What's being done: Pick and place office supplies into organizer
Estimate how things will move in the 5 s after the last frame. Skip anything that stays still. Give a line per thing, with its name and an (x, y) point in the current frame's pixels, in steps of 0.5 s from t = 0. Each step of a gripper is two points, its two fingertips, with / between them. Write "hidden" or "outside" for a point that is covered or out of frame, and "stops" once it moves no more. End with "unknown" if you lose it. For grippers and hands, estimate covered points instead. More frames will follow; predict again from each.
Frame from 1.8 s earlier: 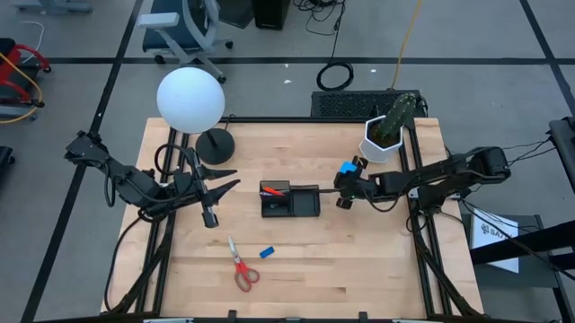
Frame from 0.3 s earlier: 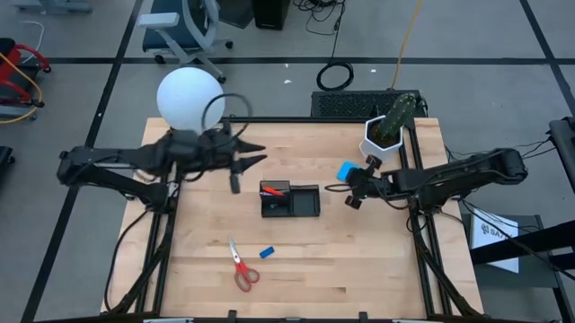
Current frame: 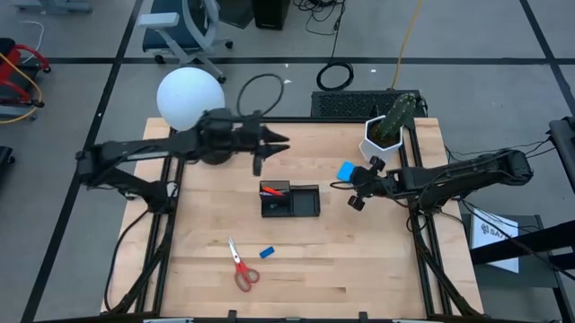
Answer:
robot's left gripper: (288, 139)/(288, 145) (312, 147)/(312, 151) (323, 149)/(324, 153) (329, 153)/(330, 157) (331, 155)/(332, 159) (331, 153)/(332, 157) (336, 157)/(338, 161) (339, 162)/(340, 166) stops
robot's right gripper: (349, 178)/(350, 177) (354, 180)/(355, 180) (354, 180)/(354, 180) (361, 178)/(361, 178) (359, 177)/(359, 177) (358, 178)/(358, 178) (359, 178)/(359, 178) (360, 181)/(360, 181) (357, 181)/(359, 178) (354, 180)/(356, 178) (353, 180)/(354, 178)

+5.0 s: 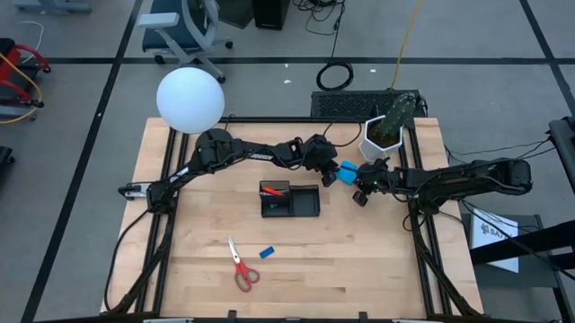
robot's right gripper: (353, 180)/(354, 178) (353, 179)/(354, 176) (351, 177)/(352, 175) (349, 179)/(350, 176) (352, 181)/(352, 175) (354, 179)/(353, 170) (345, 175)/(345, 167) (342, 173)/(342, 165) (342, 171)/(342, 167) stops

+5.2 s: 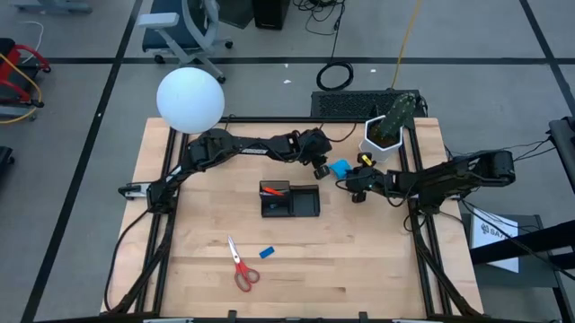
blue sticky note pad: (341, 169) (341, 170) (337, 173) (333, 177) (327, 185) (318, 193) (309, 194) (307, 195) (306, 196) (305, 199) (305, 202)
robot's left gripper: (325, 153)/(327, 157) (324, 148)/(326, 152) (320, 143)/(322, 148) (310, 141)/(313, 147) (300, 140)/(303, 145) (292, 154)/(294, 160) (290, 172)/(290, 178) (288, 166)/(289, 172) (274, 160)/(274, 166) stops
robot's right gripper: (344, 170)/(344, 170) (346, 169)/(346, 169) (344, 169)/(344, 169) (339, 177)/(339, 177) (335, 185)/(335, 185) (325, 191)/(325, 191) (315, 191)/(315, 191) (311, 193)/(311, 193) stops

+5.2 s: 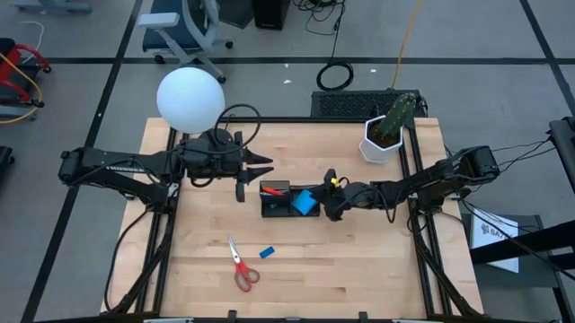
robot's left gripper: (273, 161)/(273, 167) (273, 172)/(272, 178) (269, 192)/(268, 198) (269, 196)/(268, 203) (265, 202)/(265, 209) (265, 208)/(266, 214) (269, 221)/(271, 227) (263, 240)/(266, 245) (261, 244)/(264, 249) (265, 251)/(267, 256) (274, 256)/(276, 261)
robot's right gripper: (309, 194)/(308, 190) (307, 190)/(307, 185) (310, 175)/(313, 171) (324, 160)/(328, 155) (323, 158)/(326, 152) (322, 156)/(324, 151) (321, 164)/(323, 158) stops

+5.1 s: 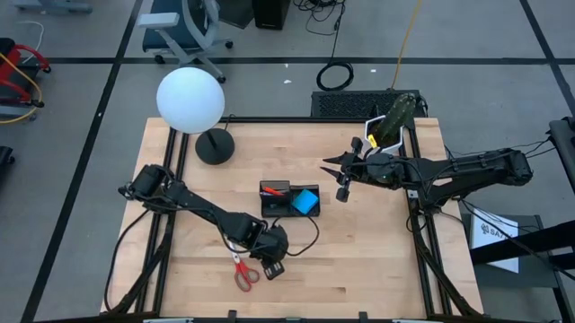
robot's left gripper: (273, 256)/(276, 261) (266, 251)/(269, 256) (267, 251)/(270, 255) (268, 248)/(271, 252) (267, 252)/(269, 256) (265, 246)/(271, 257) (269, 249)/(275, 262) (262, 245)/(269, 258) (259, 246)/(266, 258) (262, 250)/(266, 256) (264, 251)/(265, 253)

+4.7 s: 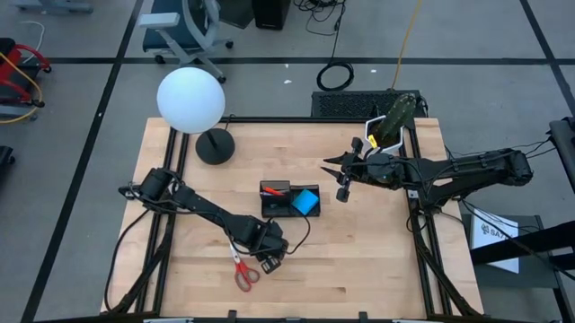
robot's left gripper: (263, 251)/(265, 254) (267, 250)/(269, 252) (272, 243)/(273, 246) (278, 254)/(278, 258) (281, 247)/(282, 259) (276, 249)/(277, 262) (273, 247)/(274, 258) (274, 251)/(275, 256) (275, 250)/(276, 254) (277, 248)/(278, 252) (277, 225)/(278, 229)

